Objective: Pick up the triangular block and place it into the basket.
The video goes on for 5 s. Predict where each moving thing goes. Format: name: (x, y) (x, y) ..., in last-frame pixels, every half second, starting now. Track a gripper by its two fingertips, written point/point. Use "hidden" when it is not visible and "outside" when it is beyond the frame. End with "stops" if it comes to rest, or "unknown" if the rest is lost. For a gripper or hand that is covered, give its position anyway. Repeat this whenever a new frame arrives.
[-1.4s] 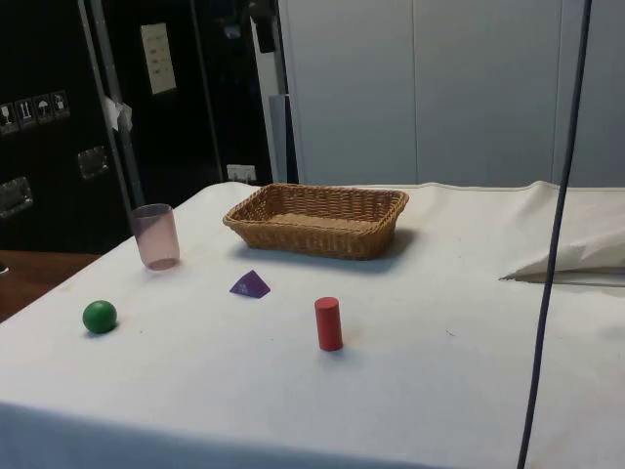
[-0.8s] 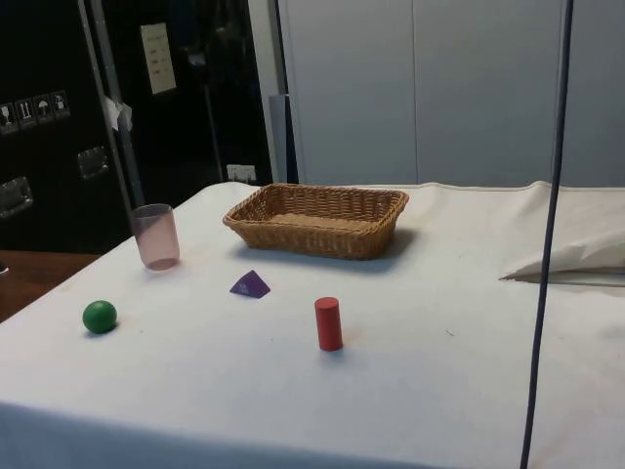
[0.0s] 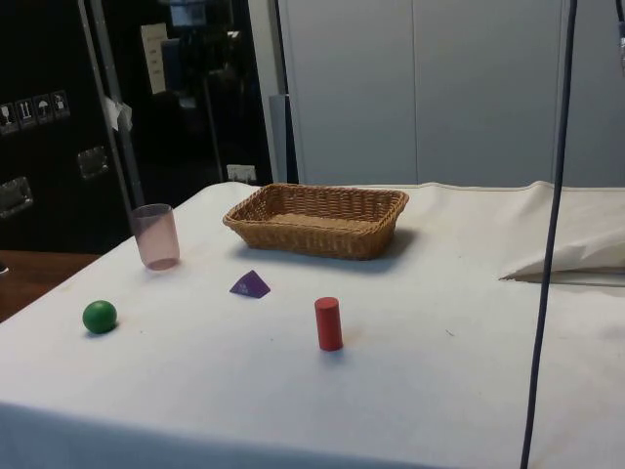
purple triangular block: (251, 285) (251, 285) (251, 285) (251, 285) (251, 285) (251, 285) (249, 287) (242, 274) (234, 250) (229, 216) (243, 190)
black robot gripper: (192, 132)/(237, 112) (200, 171)/(245, 151) (208, 208)/(252, 187) (213, 244)/(257, 220) (215, 269)/(258, 243) (221, 286)/(262, 258) (229, 292)/(254, 276) (228, 278)/(246, 267) (222, 252)/(239, 243) (217, 218)/(234, 209) (230, 190)/(247, 182)

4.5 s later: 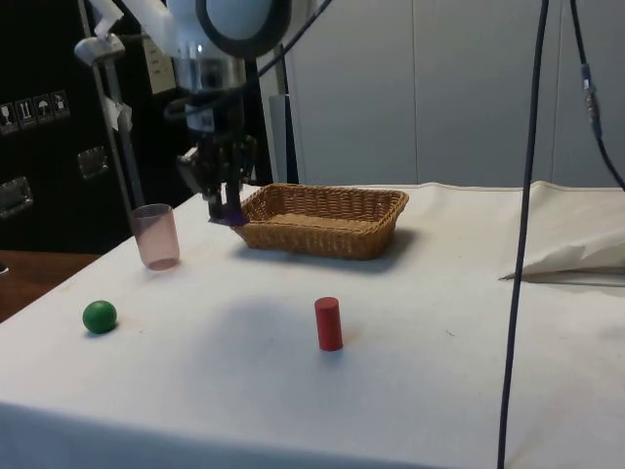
purple triangular block: (229, 216) (243, 190) (267, 182) (297, 183) (307, 198) (312, 216) (311, 217) (318, 211) (320, 217) stops
black robot gripper: (217, 218)/(234, 209) (230, 190)/(247, 182) (256, 183)/(270, 175) (286, 184)/(300, 176) (297, 200)/(310, 192) (303, 219)/(315, 210) (302, 219)/(314, 210) (293, 220)/(321, 203) (282, 220)/(314, 197) (278, 214)/(311, 192) (274, 188)/(307, 168)

